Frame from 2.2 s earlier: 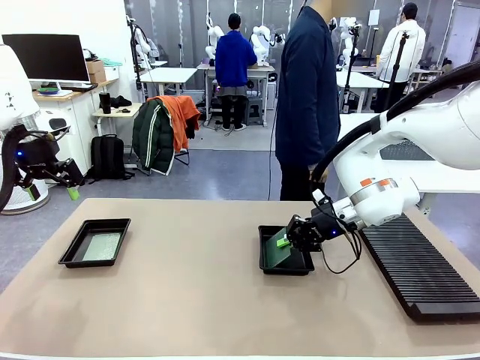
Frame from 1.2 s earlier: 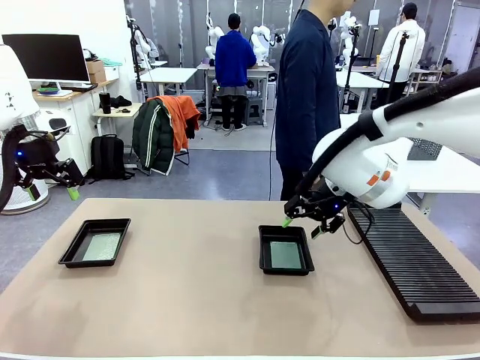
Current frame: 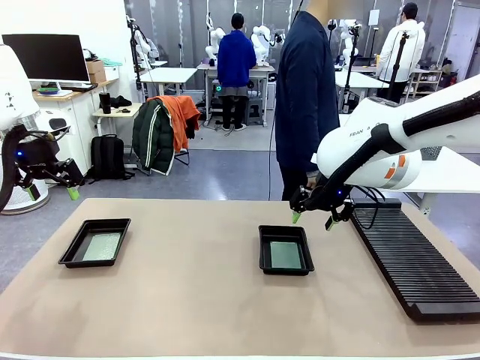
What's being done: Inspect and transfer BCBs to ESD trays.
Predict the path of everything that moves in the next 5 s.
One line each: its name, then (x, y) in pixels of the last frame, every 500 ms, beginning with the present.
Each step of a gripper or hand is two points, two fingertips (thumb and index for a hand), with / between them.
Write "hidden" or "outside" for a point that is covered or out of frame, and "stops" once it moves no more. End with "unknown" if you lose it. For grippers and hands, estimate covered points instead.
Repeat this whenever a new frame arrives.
human hand: (317, 184)/(312, 188) (319, 184)/(313, 188) (319, 184)/(313, 188) (321, 185)/(316, 188) (324, 185)/(319, 189) (326, 184)/(322, 188) (326, 180)/(321, 183) (325, 175)/(320, 178) (323, 172)/(319, 174) stops
robot's left gripper: (73, 199)/(38, 198) (73, 199)/(38, 198) (74, 199)/(38, 198) (135, 205)/(104, 207) (209, 226)/(179, 230) (253, 241)/(222, 241) (272, 245)/(242, 241) (276, 253)/(247, 249) (271, 254)/(249, 251) (265, 254)/(254, 253) (260, 253)/(259, 253)
robot's right gripper: (324, 228)/(294, 220) (324, 228)/(294, 220) (324, 228)/(294, 220) (351, 218)/(318, 212) (392, 206)/(358, 203) (405, 216)/(374, 204) (400, 225)/(374, 208) stops

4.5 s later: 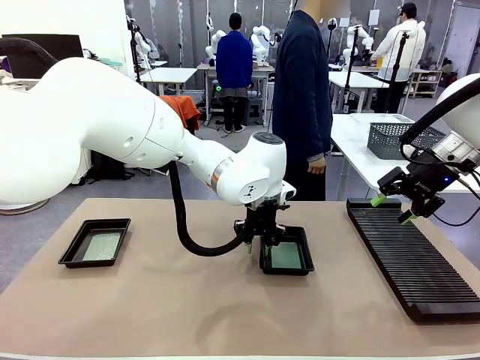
green circuit board: (285, 255) (282, 256) (281, 256) (281, 256) (276, 252) (261, 242) (234, 234) (198, 230) (175, 237) (167, 246) (163, 248)
black plastic tray: (285, 250) (282, 250) (281, 250) (281, 250) (275, 247) (259, 237) (231, 228) (194, 224) (169, 232) (161, 240) (156, 243)
human hand: (324, 170)/(319, 173) (322, 171)/(318, 174) (321, 174)/(317, 177) (323, 179)/(318, 182) (326, 183)/(321, 187) stops
robot's left gripper: (265, 254)/(254, 253) (260, 253)/(259, 253) (260, 253)/(259, 253) (260, 253)/(259, 253) (258, 247)/(257, 247) (241, 235)/(240, 236) (214, 231)/(213, 231) (172, 223)/(171, 223) (149, 234)/(148, 234) (142, 243)/(141, 243) (138, 245)/(137, 245)

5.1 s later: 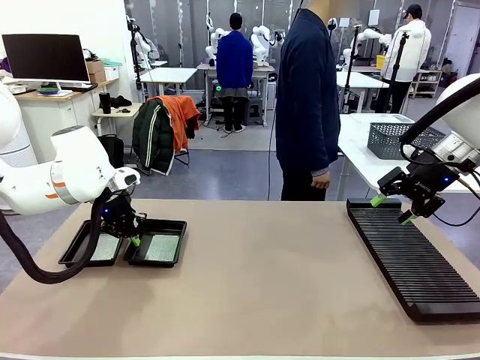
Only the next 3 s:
human hand: (329, 185)/(324, 188) (331, 181)/(327, 184) (329, 177)/(325, 180) (324, 173)/(320, 176) stops
robot's left gripper: (137, 245)/(137, 245) (144, 245)/(130, 246) (150, 237)/(122, 237) (148, 223)/(115, 223) (147, 205)/(113, 204) stops

